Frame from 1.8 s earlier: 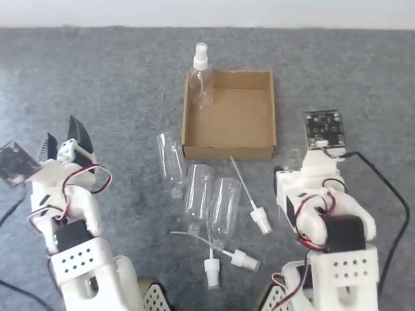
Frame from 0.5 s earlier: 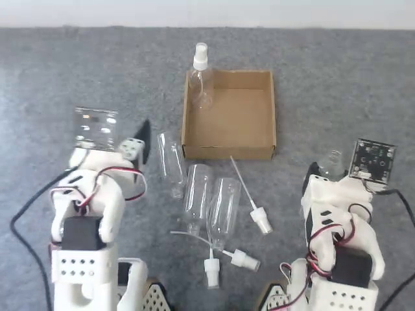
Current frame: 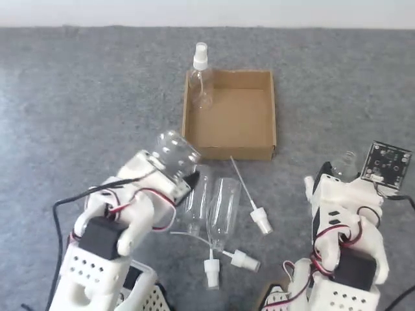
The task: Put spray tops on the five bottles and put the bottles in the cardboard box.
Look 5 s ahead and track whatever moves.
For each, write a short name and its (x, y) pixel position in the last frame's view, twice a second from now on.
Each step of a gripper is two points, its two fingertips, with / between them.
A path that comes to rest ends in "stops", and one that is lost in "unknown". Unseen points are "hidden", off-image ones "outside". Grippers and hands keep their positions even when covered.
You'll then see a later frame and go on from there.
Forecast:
clear plastic bottle: (340, 181) (351, 182) (355, 181) stops
left gripper: (178, 161)/(198, 170) (210, 195)/(222, 213) (231, 217)/(230, 238) (238, 230)/(234, 251) (243, 239)/(236, 260) (244, 246)/(238, 264) (244, 251)/(240, 264) (239, 244)/(237, 256) (228, 227)/(229, 239) (207, 210)/(211, 220) (165, 184)/(174, 190)
right gripper: (327, 161)/(357, 170) (339, 161)/(368, 173) (342, 159)/(372, 173) (345, 160)/(375, 174) stops

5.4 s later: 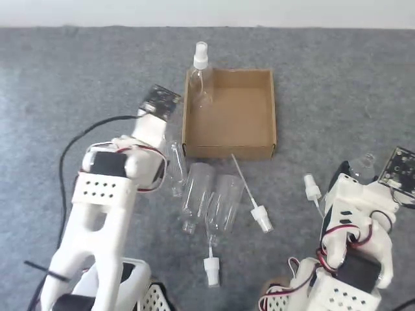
clear plastic bottle: (358, 181) (358, 181) (358, 181) (358, 181) (358, 181) (358, 181) (355, 181) (342, 180) (337, 179) (331, 177) (323, 168)
white spray top with tube: hidden hidden (136, 164) (139, 166) (140, 168) (139, 168) (137, 168) (134, 167) (132, 168) (129, 167) (123, 162)
left gripper: (139, 166)/(150, 170) (134, 155)/(146, 158) (134, 149)/(147, 154) (138, 151)/(151, 156) (139, 153)/(153, 158) (138, 154)/(152, 159) (136, 153)/(150, 158) (132, 153)/(146, 157) (130, 153)/(144, 157) (127, 151)/(142, 155) (121, 144)/(136, 146)
right gripper: (346, 161)/(376, 175) (346, 161)/(376, 175) (346, 161)/(376, 175) (346, 161)/(376, 175) (346, 161)/(376, 175) (346, 161)/(376, 175) (343, 161)/(373, 174) (329, 161)/(359, 172) (323, 161)/(354, 171) (316, 160)/(347, 168) (307, 151)/(339, 157)

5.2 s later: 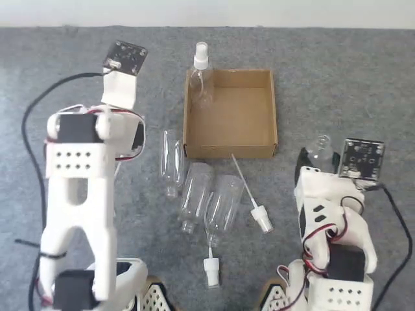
clear plastic bottle: (320, 165) (299, 160) (278, 156) (265, 159) (258, 164) (250, 170) (248, 172) (246, 173) (236, 177) (233, 178) (228, 181)
white spray top with tube: (121, 159) (116, 150) (112, 141) (106, 132) (101, 128) (108, 121) (137, 116) (163, 117) (174, 120) (183, 122) (199, 129)
left gripper: (119, 141)/(133, 143) (112, 130)/(129, 130) (106, 119)/(124, 116) (97, 114)/(118, 111) (89, 112)/(113, 110) (97, 102)/(122, 97) (124, 92)/(152, 93) (148, 93)/(178, 97) (159, 96)/(187, 103) (169, 98)/(196, 105) (189, 104)/(215, 111)
right gripper: (303, 148)/(336, 152) (280, 146)/(313, 145) (257, 144)/(291, 137) (244, 150)/(276, 140) (238, 155)/(271, 144) (231, 164)/(261, 152) (229, 167)/(258, 155) (228, 170)/(257, 154) (218, 177)/(244, 157) (215, 177)/(241, 155) (207, 182)/(231, 159)

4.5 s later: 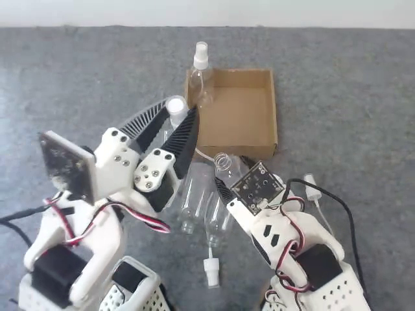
clear plastic bottle: (233, 178) (228, 181) (233, 183) (237, 180) (238, 179) (241, 178) (248, 176) (250, 176) stops
white spray top with tube: (183, 122) (199, 129) (210, 132) (213, 134) (220, 139) (228, 148) (234, 154) (237, 154) (237, 153) (239, 154) (243, 152)
left gripper: (169, 98)/(196, 105) (189, 104)/(215, 111) (202, 109)/(225, 116) (204, 111)/(227, 118) (212, 117)/(234, 124) (221, 127)/(242, 135) (228, 133)/(248, 142) (231, 133)/(251, 141) (231, 132)/(251, 140) (232, 132)/(253, 139) (235, 133)/(264, 151)
right gripper: (215, 177)/(241, 155) (207, 182)/(231, 159) (209, 183)/(233, 159) (211, 180)/(236, 156) (212, 179)/(238, 155) (216, 178)/(242, 154) (224, 174)/(250, 151) (227, 173)/(253, 150) stops

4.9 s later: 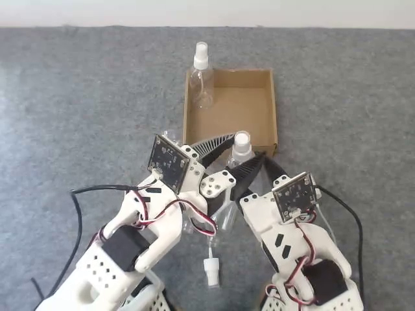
clear plastic bottle: (252, 176) (251, 176) (250, 175) (251, 175) (250, 174) (252, 175) (253, 175) (255, 173) (258, 170) (259, 169) (263, 168)
white spray top with tube: (243, 152) (241, 152) (240, 150) (241, 148) (239, 148) (242, 152) (245, 151) (250, 148) (254, 145) (256, 144) (261, 143)
left gripper: (236, 133)/(266, 152) (230, 133)/(255, 151) (229, 138)/(259, 155) (227, 133)/(258, 152) (228, 131)/(248, 139) (235, 137)/(250, 144) (239, 140)/(258, 154) (227, 139)/(250, 154) (192, 132)/(220, 146) (125, 138)/(152, 142) (101, 150)/(106, 150)
right gripper: (229, 172)/(255, 151) (229, 172)/(255, 150) (229, 172)/(255, 150) (230, 172)/(256, 150) (228, 172)/(254, 150) (230, 171)/(256, 150) (231, 167)/(258, 150) (234, 162)/(264, 148) (237, 157)/(269, 146) (239, 156)/(270, 146) (243, 155)/(274, 144)

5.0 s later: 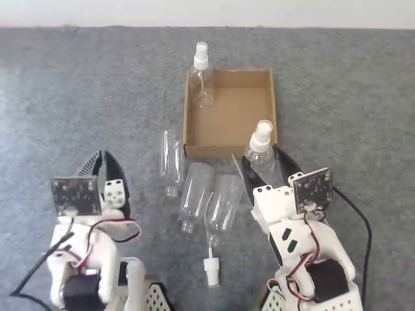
clear plastic bottle: (263, 168) (261, 167) (261, 165) (254, 159) (260, 142) (248, 118) (239, 104) (222, 98) (210, 96) (207, 98) (204, 103)
white spray top with tube: (261, 143) (259, 141) (255, 141) (249, 137) (263, 129) (247, 98) (235, 83) (216, 77) (204, 73) (203, 74) (202, 80)
left gripper: (101, 150)/(106, 150) (93, 170)/(99, 170) (111, 178)/(118, 178) (117, 179)/(125, 179) stops
right gripper: (243, 155)/(274, 144) (242, 154)/(274, 143) (240, 152)/(270, 140) (233, 148)/(264, 135) (239, 138)/(276, 126) (226, 109)/(260, 94) (216, 94)/(250, 80) (200, 89)/(231, 75) (190, 86)/(218, 74) (188, 86)/(215, 78) (187, 90)/(213, 83)

